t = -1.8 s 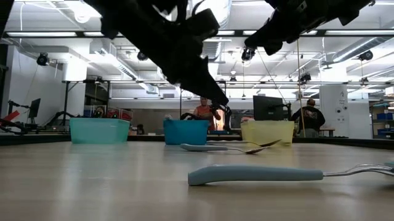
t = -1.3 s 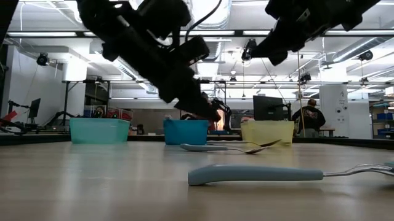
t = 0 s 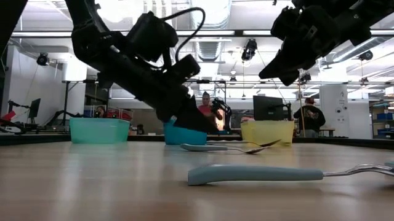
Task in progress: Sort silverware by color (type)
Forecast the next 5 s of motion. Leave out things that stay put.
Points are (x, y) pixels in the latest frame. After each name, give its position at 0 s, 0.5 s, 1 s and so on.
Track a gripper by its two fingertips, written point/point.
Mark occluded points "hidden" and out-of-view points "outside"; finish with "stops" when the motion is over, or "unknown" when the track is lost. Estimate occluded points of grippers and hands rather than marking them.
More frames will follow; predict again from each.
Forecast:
spoon with gray-blue handle: (222, 149) (220, 149) (215, 149) (207, 148) (199, 148) (199, 148) (199, 148) (196, 148) (197, 147) stops
robot's left gripper: (215, 127)/(217, 129) (211, 143)/(212, 146) (207, 157)/(208, 159) (195, 145)/(196, 145) (191, 105)/(191, 105) (201, 106)/(201, 106) (203, 136)/(207, 140) (200, 157)/(201, 158) (199, 123)/(199, 123) (166, 83)/(166, 83) (161, 70)/(161, 70)
robot's right gripper: (259, 76)/(259, 77) (259, 75)/(259, 75) (252, 65)/(252, 65) (248, 55)/(248, 55) (245, 51)/(245, 51) (244, 53)/(244, 53) (245, 57)/(245, 57) (246, 60)/(246, 60) (248, 63)/(248, 63) (241, 62)/(241, 62) (224, 94)/(224, 94)

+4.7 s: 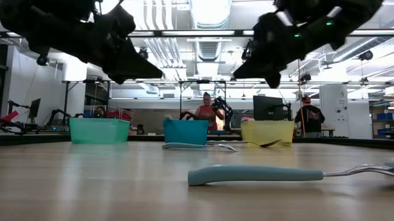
spoon with gray-blue handle: (199, 147) (199, 147) (199, 147) (200, 147) (203, 143) (203, 130) (201, 120) (195, 98) (189, 76) (177, 45) (163, 13)
robot's left gripper: (162, 74)/(162, 74) (161, 71)/(161, 71) (161, 69)/(161, 69) (161, 69)/(161, 69) (161, 70)/(161, 70) (169, 85)/(169, 84) (183, 110)/(182, 111) (192, 128)/(193, 131) (188, 111)/(188, 111) (177, 71)/(177, 70) (168, 26)/(168, 26)
robot's right gripper: (233, 77)/(233, 77) (232, 104)/(232, 104) (221, 121)/(223, 123) (217, 153)/(221, 151) (220, 161)/(220, 161) (214, 134)/(214, 134) (208, 123)/(209, 123) (210, 112)/(211, 112) (192, 79)/(195, 87) (177, 15)/(178, 28) outside

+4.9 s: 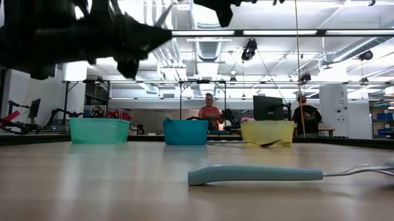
spoon with gray-blue handle: (165, 15) (156, 5) (156, 5) (157, 5) (161, 7) (176, 30) (187, 52) (184, 57) (183, 56) (182, 56) (177, 60)
robot's left gripper: (171, 35)/(170, 35) (166, 17)/(166, 16) (169, 14)/(169, 13) (169, 14)/(169, 14) (169, 23)/(170, 20) (167, 49)/(173, 41) (165, 60)/(176, 56) (179, 58)/(190, 55) (189, 59)/(193, 58) (188, 59)/(189, 59) (188, 60)/(189, 60)
robot's right gripper: outside/(194, 1) outside outside outside outside outside (187, 44)/(187, 44) (185, 41)/(185, 41) (184, 39)/(184, 39) (184, 39)/(184, 40) (183, 37)/(188, 40)

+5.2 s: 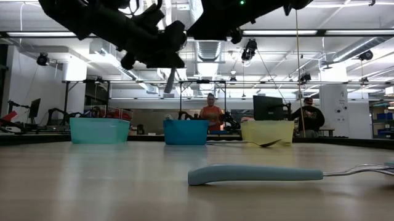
spoon with gray-blue handle: (175, 61) (132, 73) (100, 91) (99, 103) (103, 110) (101, 116) (102, 121) (102, 122) (100, 128) (98, 137) (98, 137)
robot's left gripper: (182, 64)/(183, 64) (138, 78)/(138, 78) (104, 96)/(105, 96) (101, 111)/(102, 111) (103, 117)/(103, 117) (99, 121)/(100, 122) (102, 125)/(103, 125) (101, 125)/(102, 125) (99, 125)/(102, 126) (111, 105)/(115, 106) (101, 79)/(106, 77)
robot's right gripper: (188, 34)/(194, 38) (215, 40)/(220, 42) (235, 70)/(237, 69) (231, 76)/(233, 73) (230, 75)/(231, 73) (233, 78)/(235, 76) (233, 78)/(235, 76) (233, 79)/(235, 77) (234, 79)/(235, 77) (232, 78)/(234, 77) (223, 69)/(224, 71)

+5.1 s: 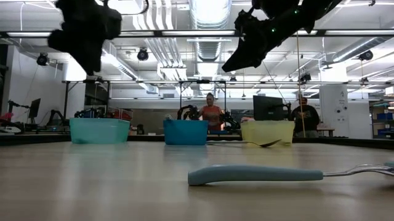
black-handled utensil: hidden hidden hidden hidden hidden hidden hidden hidden (161, 12) (158, 8) (147, 6)
robot's left gripper: (93, 75)/(97, 73) outside/(3, 63) outside outside outside outside (17, 63)/(17, 63) outside outside outside outside
robot's right gripper: (223, 69)/(224, 71) (229, 65)/(229, 68) (235, 53)/(233, 58) (236, 47)/(233, 52) (237, 49)/(235, 54) (241, 52)/(238, 57) (241, 53)/(239, 58) (244, 56)/(241, 60) (215, 16)/(213, 22) outside outside

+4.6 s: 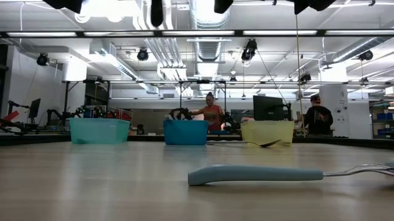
black-handled utensil: (157, 6) (145, 6) (146, 8) (148, 10) (151, 12) (167, 14) (198, 22) (212, 27) (213, 26) stops
robot's left gripper: outside outside outside outside outside outside (175, 43)/(174, 42) (182, 34)/(186, 30) (199, 54)/(208, 53) (204, 52)/(214, 52) (206, 52)/(209, 52)
robot's right gripper: outside outside outside outside outside outside outside (202, 5)/(202, 6) (210, 5)/(210, 5) outside/(211, 0) outside

